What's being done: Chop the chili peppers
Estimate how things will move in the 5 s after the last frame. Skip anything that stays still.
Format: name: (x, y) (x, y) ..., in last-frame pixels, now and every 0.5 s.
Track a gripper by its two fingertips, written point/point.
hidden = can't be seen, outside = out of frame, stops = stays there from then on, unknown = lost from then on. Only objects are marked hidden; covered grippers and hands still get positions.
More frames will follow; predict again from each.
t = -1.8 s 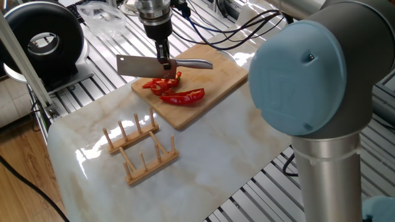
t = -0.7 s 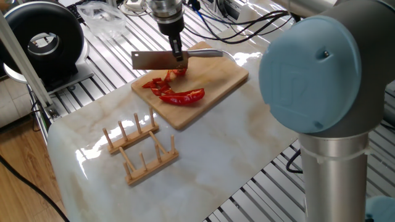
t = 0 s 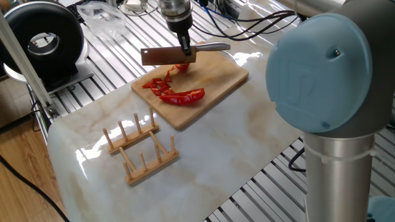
steel cleaver: (178, 54) (181, 56) (176, 55) (171, 53) (161, 54) (154, 55) (153, 56) (154, 58) (157, 58) (161, 56) (166, 54)
gripper: (188, 55)/(188, 55) (191, 56)/(191, 56) (191, 58)/(191, 58) (184, 56)/(184, 56) (172, 56)/(172, 55) (164, 58)/(164, 57) (162, 59)/(162, 58) (164, 61)/(164, 60) (167, 60)/(167, 60) (170, 58)/(170, 58) (175, 55)/(175, 55)

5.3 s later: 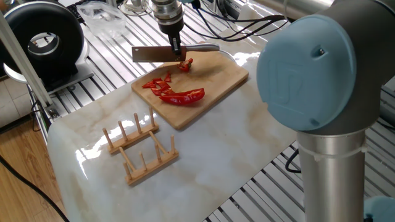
steel cleaver: (169, 53) (169, 52) (161, 54) (152, 56) (154, 57) (155, 59) (153, 63) (154, 63) (161, 56) (167, 50) (168, 49)
gripper: (178, 54)/(178, 54) (178, 53)/(178, 53) (171, 58)/(171, 58) (163, 59)/(163, 59) (163, 60)/(163, 60) (164, 62)/(164, 62) (163, 67)/(163, 66) (163, 67)/(163, 67) (172, 58)/(172, 57) (177, 54)/(177, 54) (178, 53)/(178, 53)

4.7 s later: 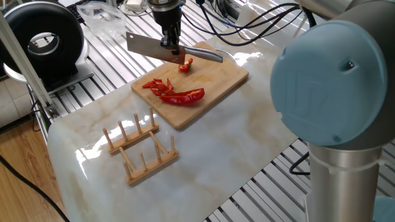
steel cleaver: (167, 49) (169, 48) (172, 47) (174, 47) (169, 45) (169, 48) (169, 50) (170, 52) (170, 54) stops

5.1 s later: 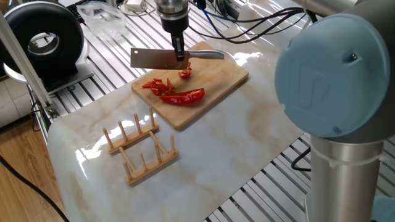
steel cleaver: (170, 58) (169, 57) (170, 57) (170, 58) (170, 58) (170, 58) (175, 55) (180, 59) (180, 60) stops
gripper: (180, 60)/(180, 60) (178, 61)/(178, 60) (179, 60)/(179, 60) (180, 61)/(180, 61) (179, 61)/(179, 61) (180, 61)/(180, 61) (185, 58)/(185, 57) (189, 60)/(189, 60) (190, 61)/(190, 61) (190, 62)/(190, 62) (188, 64)/(188, 64)

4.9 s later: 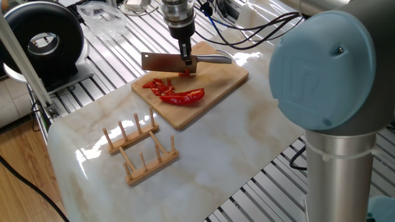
steel cleaver: (180, 62) (179, 63) (178, 62) (177, 59) (177, 58) (178, 57) (177, 54) (177, 53) (178, 54) stops

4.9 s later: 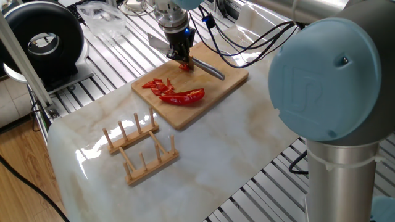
steel cleaver: (180, 55) (181, 56) (181, 57) (181, 57) (182, 57) (183, 57) (179, 61) (177, 64) stops
red chili stem end: (186, 66) (186, 66) (187, 66) (187, 65) (188, 64) (188, 65) (184, 69) (181, 73) stops
gripper: (187, 61)/(187, 61) (186, 62)/(186, 62) (189, 62)/(189, 62) (189, 62)/(189, 62) (190, 62)/(190, 62) (187, 65)/(188, 65) (183, 70)/(183, 70) stops

